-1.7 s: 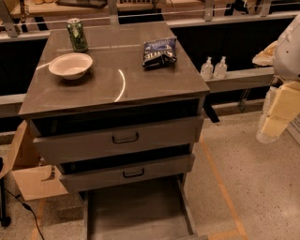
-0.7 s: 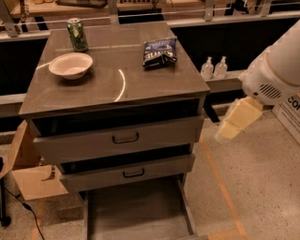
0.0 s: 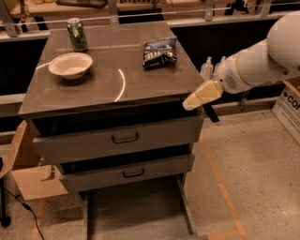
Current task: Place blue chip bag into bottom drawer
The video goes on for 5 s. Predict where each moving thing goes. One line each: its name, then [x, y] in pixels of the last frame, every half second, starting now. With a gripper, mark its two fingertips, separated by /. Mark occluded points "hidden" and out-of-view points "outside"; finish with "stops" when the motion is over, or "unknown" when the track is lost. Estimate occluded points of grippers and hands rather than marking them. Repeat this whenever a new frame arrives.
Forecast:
blue chip bag: [160, 53] [160, 53] [160, 53] [160, 53] [160, 53] [160, 53] [160, 53] [160, 53] [158, 51] [161, 51] [166, 56]
robot gripper: [186, 106]/[219, 70] [176, 82]/[210, 55] [169, 75]/[205, 51] [164, 75]/[201, 52] [155, 72]/[194, 49] [152, 69]/[189, 47] [152, 67]/[185, 46] [154, 63]/[179, 46] [159, 57]/[167, 50] [165, 52]/[169, 48] [171, 55]/[174, 51]

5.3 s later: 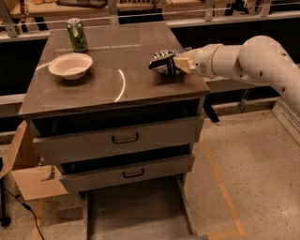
blue chip bag: [170, 61] [169, 62] [172, 69] [175, 77] [175, 82] [175, 108] [171, 147] [158, 171] [149, 193] [151, 192] [156, 193]
robot gripper: [175, 60]/[178, 55] [175, 60]/[178, 56] [179, 66]/[182, 61] [183, 72]/[187, 67] [185, 75]/[188, 70] [185, 103]/[188, 98] [182, 143]/[185, 138] [169, 168]/[172, 163] [157, 190]/[160, 186] [158, 189]/[162, 185] [163, 192]/[166, 188]

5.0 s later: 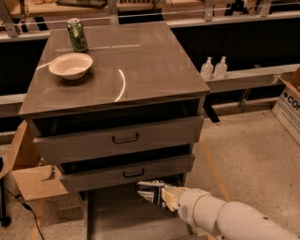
blue chip bag: [156, 193] [157, 196] [151, 203] [148, 208] [146, 212] [145, 214] [141, 215] [138, 216] [135, 215] [133, 216] [131, 222]
robot gripper: [163, 192]/[166, 188] [163, 195]/[166, 191] [158, 201]/[161, 198] [154, 207]/[158, 204] [152, 211]/[156, 208] [150, 213]/[153, 210] [146, 215]/[150, 212] [142, 216]/[145, 212] [137, 216]/[140, 212] [131, 218]/[141, 212] [123, 224]/[153, 208]

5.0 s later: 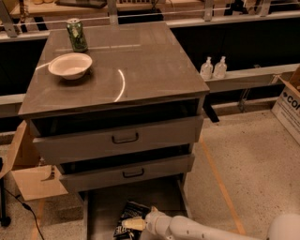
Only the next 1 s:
robot gripper: [123, 224]/[153, 208] [128, 219]/[162, 205] [132, 214]/[168, 202]

